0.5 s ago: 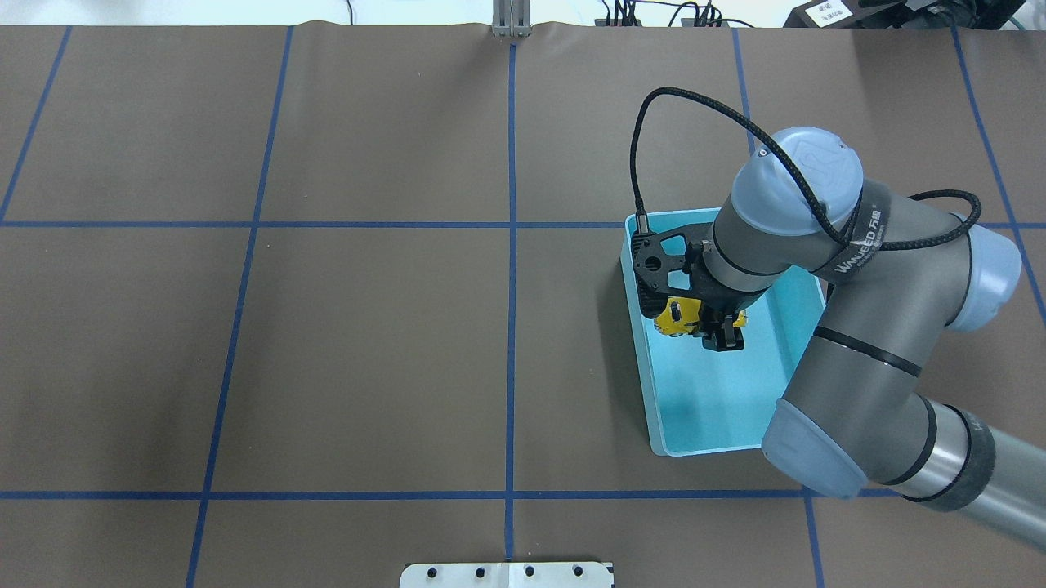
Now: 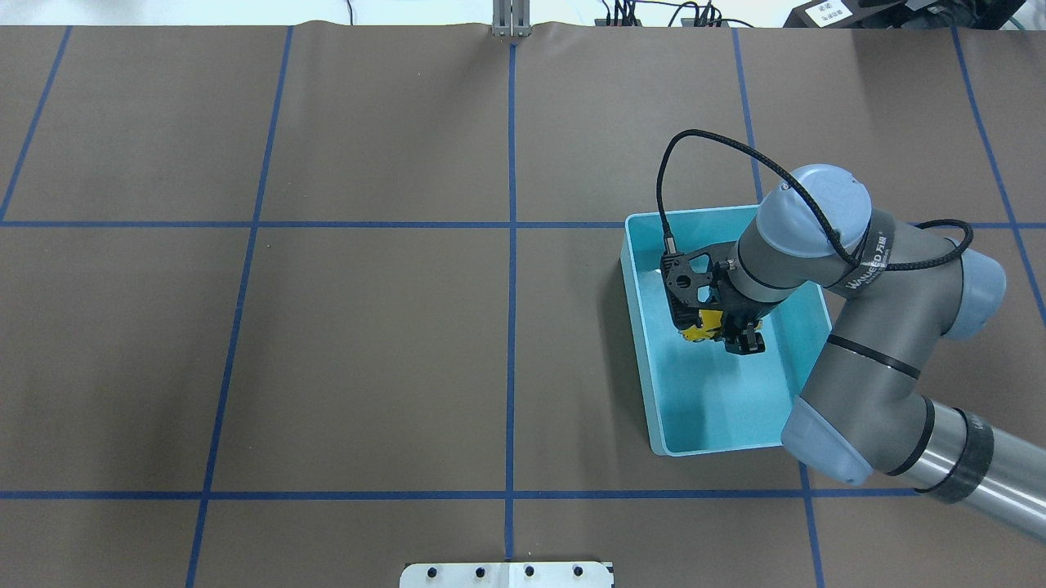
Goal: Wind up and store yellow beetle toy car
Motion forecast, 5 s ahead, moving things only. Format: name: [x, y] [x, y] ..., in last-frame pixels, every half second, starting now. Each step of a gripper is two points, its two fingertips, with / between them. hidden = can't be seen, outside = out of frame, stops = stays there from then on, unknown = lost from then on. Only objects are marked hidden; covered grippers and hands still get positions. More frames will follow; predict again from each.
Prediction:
robot's right gripper: [719, 338]/[711, 308] [719, 342]/[710, 311] [732, 346]/[717, 286] [884, 299]/[883, 239] outside outside outside outside outside stops

